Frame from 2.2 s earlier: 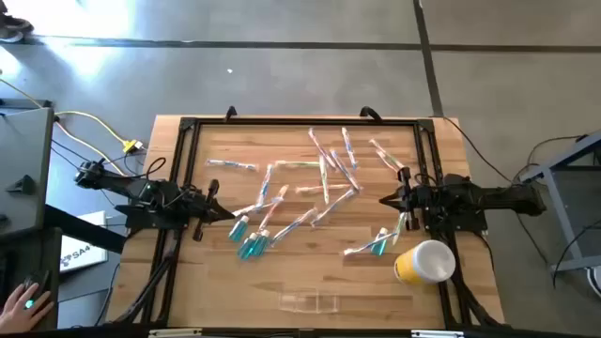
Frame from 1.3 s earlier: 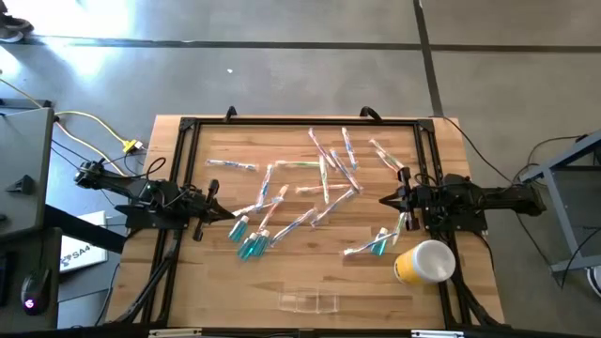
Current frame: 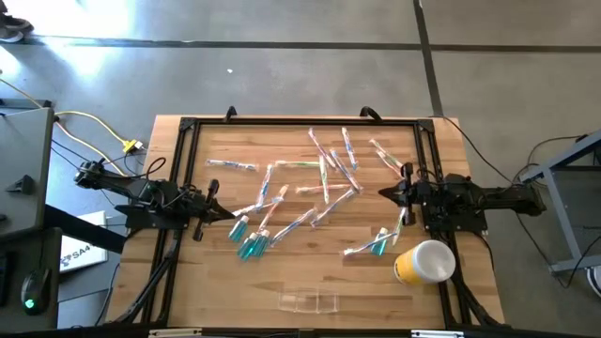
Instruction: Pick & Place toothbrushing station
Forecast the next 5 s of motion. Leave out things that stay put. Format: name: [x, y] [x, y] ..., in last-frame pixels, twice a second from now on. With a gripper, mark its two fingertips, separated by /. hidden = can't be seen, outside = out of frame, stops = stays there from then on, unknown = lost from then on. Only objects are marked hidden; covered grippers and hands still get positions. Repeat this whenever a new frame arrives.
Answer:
robot's left gripper: [235, 218]/[235, 218] [235, 217]/[235, 217] [237, 207]/[237, 207] [237, 179]/[239, 193] [235, 169]/[239, 185] [253, 183]/[257, 196] [268, 192]/[272, 204] [265, 195]/[268, 207] [264, 199]/[266, 205] [265, 198]/[265, 199] [274, 214]/[274, 215]
robot's right gripper: [378, 191]/[378, 190] [378, 185]/[378, 185] [389, 184]/[389, 184] [384, 192]/[384, 191] [385, 190]/[385, 190] [379, 190]/[380, 189] [372, 199]/[372, 199] [368, 206]/[368, 205] stops

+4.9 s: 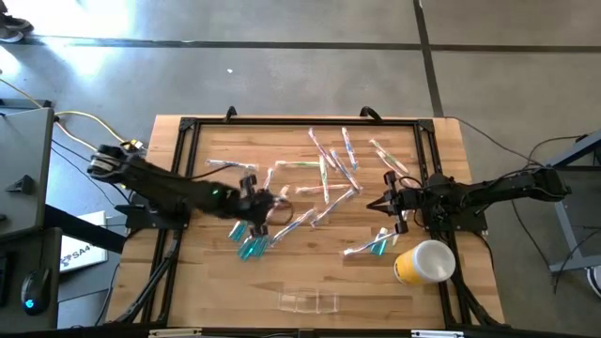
wrapped blue toothbrush: [257, 206] hidden [266, 276] [278, 300] [280, 301] [289, 299] [292, 301] [293, 302] stops
robot's left gripper: [272, 208]/[272, 208] [274, 252]/[274, 252] [279, 294]/[279, 294] [283, 318]/[283, 318] [289, 314]/[288, 315] [300, 311]/[299, 312] [300, 311]/[300, 312] [299, 314]/[298, 315] [299, 313]/[298, 315] [304, 304]/[300, 313] [306, 300]/[300, 312]
robot's right gripper: [366, 206]/[366, 206] [365, 206]/[365, 206] [368, 216]/[368, 216] [373, 229]/[373, 229] [372, 233]/[372, 232] stops

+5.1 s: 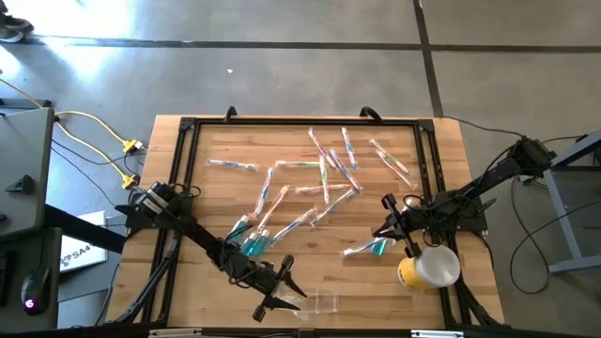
small teal mouthwash bottle: [239, 228] [239, 228] [239, 228] [239, 228] [239, 228] [239, 228] [239, 228] [239, 228] [241, 227] [262, 231] [274, 250]
robot's left gripper: [305, 300]/[299, 312] [302, 274]/[300, 286] [243, 228]/[250, 234] [230, 229]/[238, 234] [232, 225]/[239, 231] [232, 226]/[244, 235] [229, 224]/[241, 233] [226, 227]/[237, 235] [231, 229]/[233, 230] [258, 237]/[259, 240] [282, 280]/[283, 284]
robot's right gripper: [372, 236]/[372, 235] [375, 238]/[374, 238] [374, 238]/[374, 238] [374, 239]/[374, 238] [374, 239]/[374, 238] [374, 239]/[373, 239] [374, 239]/[373, 239] [374, 239]/[373, 239] [373, 239]/[373, 239] [367, 235]/[367, 234] [344, 261]/[342, 252]

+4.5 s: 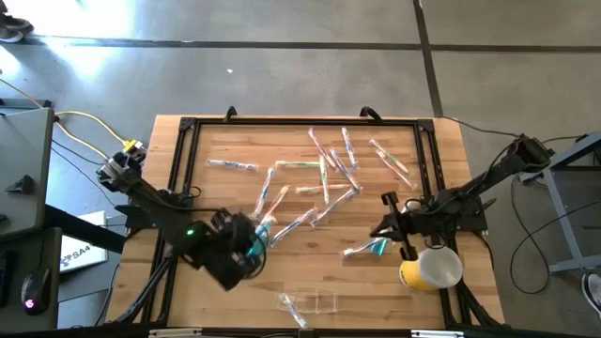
small teal mouthwash bottle: [262, 231] [274, 250] [287, 270] [297, 285] [298, 285] [298, 285] [301, 286] [303, 286] [306, 287] [310, 288] [313, 289]
robot's left gripper: [258, 237]/[259, 240] [282, 280]/[283, 284] [289, 287]/[289, 290] [292, 285]/[292, 288] [293, 283]/[293, 286] [293, 283]/[293, 286] [293, 283]/[293, 287] [294, 282]/[294, 286] [296, 275]/[298, 292] [293, 279]/[294, 296] [290, 281]/[291, 299]
robot's right gripper: [367, 235]/[367, 234] [344, 261]/[342, 252] [319, 285]/[317, 266] [311, 287]/[308, 269] [312, 291]/[307, 276] [310, 289]/[307, 281] [311, 289]/[308, 282] [311, 289]/[308, 282] [316, 292]/[313, 285] [324, 289]/[321, 282] [323, 290]/[321, 284]

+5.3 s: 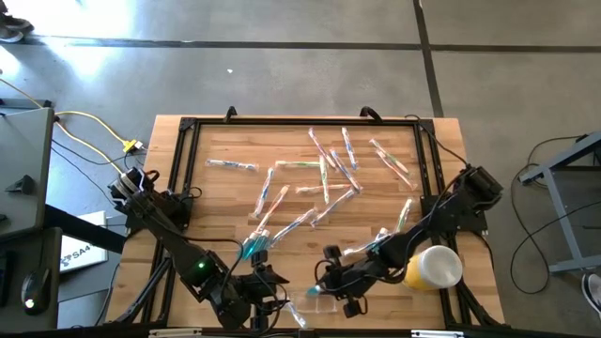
wrapped blue toothbrush: [294, 311] [303, 305] [310, 299] [311, 299] [311, 300] stops
small teal mouthwash bottle: [316, 290] [321, 287] stops
clear plastic organizer: [308, 301] [317, 296] [324, 292] stops
robot's right gripper: [320, 291]/[318, 284] [324, 286]/[322, 280] [328, 284]/[327, 278] [328, 282]/[327, 275] [328, 282]/[327, 275] [326, 289]/[324, 281] [323, 289]/[321, 281] [333, 296]/[329, 286] [353, 249]/[352, 241] [358, 249]/[357, 242] [358, 253]/[357, 247]

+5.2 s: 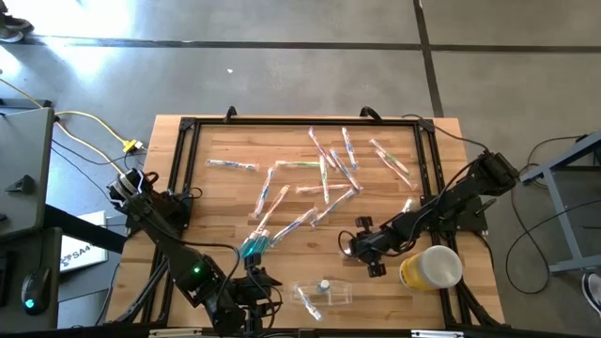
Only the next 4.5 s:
wrapped blue toothbrush: [369, 244] [368, 241] [360, 244] [360, 272] [371, 302] [366, 314] [364, 319] [360, 319] [354, 316] [349, 313]
robot's right gripper: [356, 254]/[355, 247] [358, 248]/[357, 242] [343, 233]/[343, 233] [345, 289]/[345, 288] [366, 310]/[366, 310] [358, 321]/[357, 321] [371, 336]/[371, 336] [363, 333]/[362, 333] [357, 332]/[357, 331] [350, 326]/[350, 325]

